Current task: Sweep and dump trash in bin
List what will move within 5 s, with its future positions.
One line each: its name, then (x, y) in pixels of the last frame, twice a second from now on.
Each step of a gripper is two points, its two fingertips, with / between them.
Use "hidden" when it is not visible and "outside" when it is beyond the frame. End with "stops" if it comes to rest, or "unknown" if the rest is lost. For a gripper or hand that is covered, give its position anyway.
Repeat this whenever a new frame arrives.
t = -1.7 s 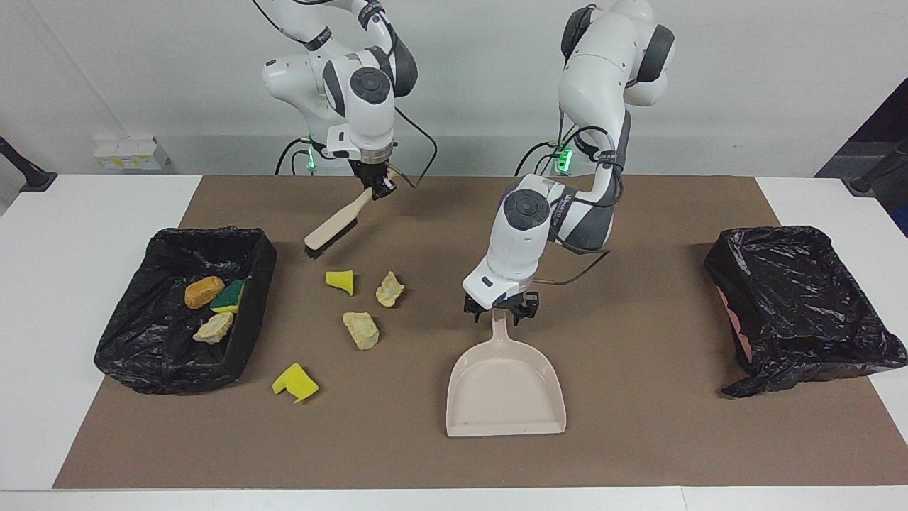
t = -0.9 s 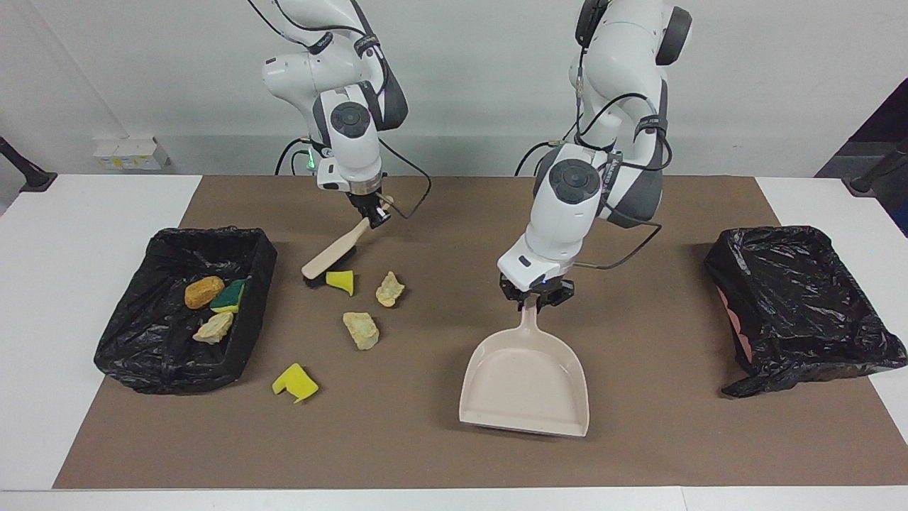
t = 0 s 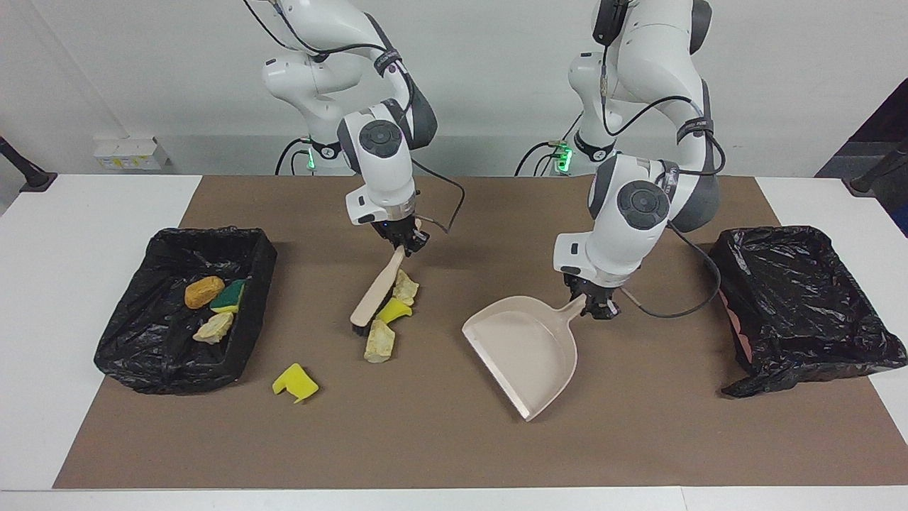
beige hand brush: (376, 292) (369, 271) (378, 240) (387, 259) (398, 280) (442, 279) (456, 284) (408, 305) (317, 332) (271, 351) (297, 360)
beige dustpan: (525, 349) (506, 311) (496, 299) (495, 298) (495, 298) (495, 300) (497, 305) (501, 308) (500, 302) (495, 299) (492, 298)
yellow sponge wedge: (393, 311) (390, 311) (390, 311) (397, 319) (405, 327) (439, 333) (460, 341) stops
notched yellow sponge piece: (295, 382) (295, 382) (295, 382) (295, 382) (295, 382) (295, 382) (295, 382) (295, 382) (295, 382) (296, 382) (326, 375)
pale foam chunk: (404, 288) (402, 288) (402, 288) (409, 295) (420, 303) (467, 307) (493, 311) (499, 310) (500, 303) (495, 300) (492, 299)
robot's left gripper: (575, 302)/(585, 314) (566, 286)/(570, 298) (549, 274)/(554, 285) (550, 273)/(554, 285) (550, 274)/(555, 285) (550, 274)/(555, 285) (549, 283)/(554, 294) (555, 283)/(560, 294) (557, 272)/(562, 283) (548, 268)/(554, 279) (547, 268)/(553, 279)
robot's right gripper: (399, 251)/(408, 255) (396, 234)/(404, 239) (412, 204)/(419, 211) (417, 228)/(425, 233) (416, 241)/(425, 244) (438, 243)/(448, 244) (474, 233)/(485, 233) (412, 259)/(423, 259) (310, 281)/(322, 282) (259, 301)/(272, 301) (274, 310)/(286, 310)

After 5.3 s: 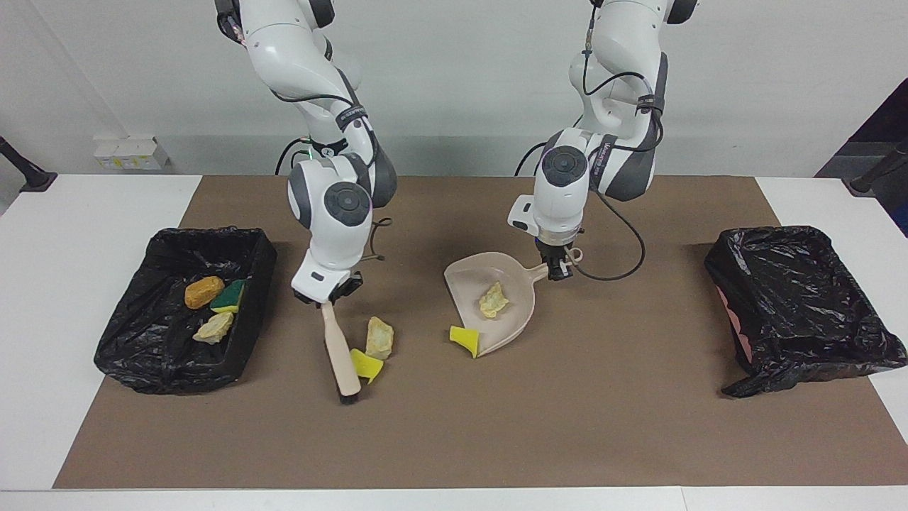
beige hand brush: (340, 355) (413, 327) (467, 298) (466, 294) (456, 295) (446, 263) (464, 237) (482, 219) (491, 229) (485, 232) (482, 231)
beige dustpan: (492, 298) (492, 298) (488, 297) (485, 298) (483, 299) (505, 312) (559, 312) (642, 290) (734, 258) (803, 258) (845, 270)
yellow sponge wedge: (464, 339) (473, 335) (505, 322) (501, 321) (497, 323) (518, 339) (578, 342) (665, 325) (753, 291) (823, 288) (852, 304)
notched yellow sponge piece: (365, 365) (443, 332) (488, 294) (485, 298) (479, 305) (497, 323) (556, 325) (639, 304) (728, 271) (794, 271) (812, 293)
pale foam chunk: (492, 299) (495, 298) (507, 291) (503, 293) (501, 295) (521, 307) (576, 305) (658, 286) (750, 259) (819, 255) (837, 277)
pale foam chunk: (379, 338) (422, 309) (449, 287) (467, 282) (463, 282) (484, 295) (535, 294) (618, 270) (714, 239) (777, 240) (790, 260)
robot's left gripper: (547, 268)/(553, 279) (547, 267)/(552, 277) (541, 268)/(547, 279) (539, 271)/(545, 281) (539, 274)/(545, 285) (559, 289)/(565, 300) (613, 287)/(620, 299) (704, 268)/(713, 281) (797, 245)/(805, 257) (889, 235)/(899, 247) outside
robot's right gripper: (316, 306)/(327, 304) (387, 285)/(397, 281) (440, 256)/(449, 252) (438, 252)/(449, 248) (431, 253)/(441, 250) (428, 219)/(439, 218) (452, 196)/(463, 195) (473, 179)/(483, 179) (483, 194)/(493, 194) (478, 197)/(487, 197) (476, 198)/(489, 198)

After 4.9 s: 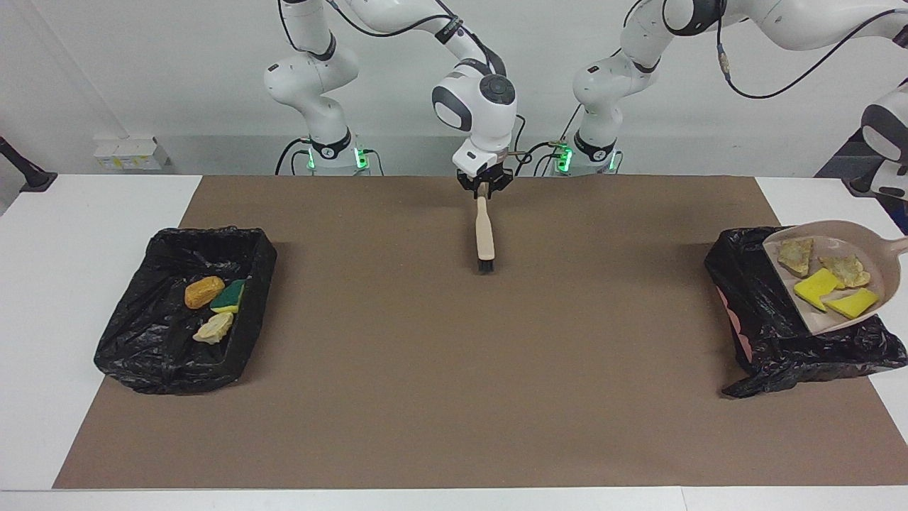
beige dustpan: (836, 273) (873, 261) (888, 254) (842, 272) (768, 303) (706, 343) (613, 371) (512, 366) (501, 370) stops
yellow sponge wedge: (851, 304) (856, 308) (864, 328) stops
notched yellow sponge piece: (817, 288) (796, 308) stops
pale foam chunk: (844, 270) (818, 298) (835, 300) hidden hidden (838, 301) stops
pale foam chunk: (794, 255) (778, 272) (785, 268) hidden hidden (790, 270) stops
robot's left gripper: outside outside outside outside (836, 246)/(851, 256) (737, 280)/(752, 287) (617, 308)/(631, 312) (510, 304)/(524, 305) (504, 315)/(535, 315) (574, 301)/(619, 299) (671, 242)/(720, 244)
robot's right gripper: (476, 198)/(489, 198) (473, 198)/(493, 198) (434, 180)/(472, 184) (357, 171)/(399, 179) (301, 174)/(344, 181) (249, 168)/(294, 176) (234, 176)/(281, 184) (224, 176)/(272, 184) stops

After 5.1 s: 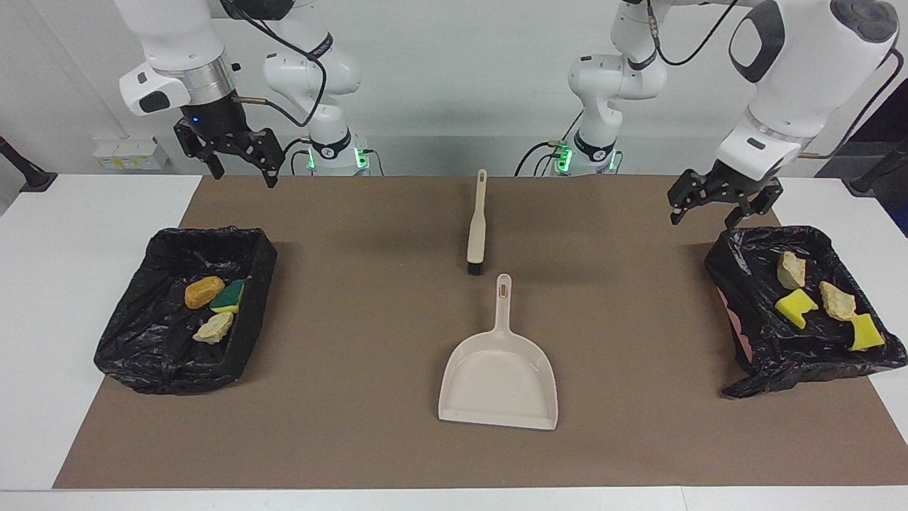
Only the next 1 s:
robot's left gripper: (677, 224)/(728, 227) (684, 190)/(734, 195) (683, 190)/(732, 195)

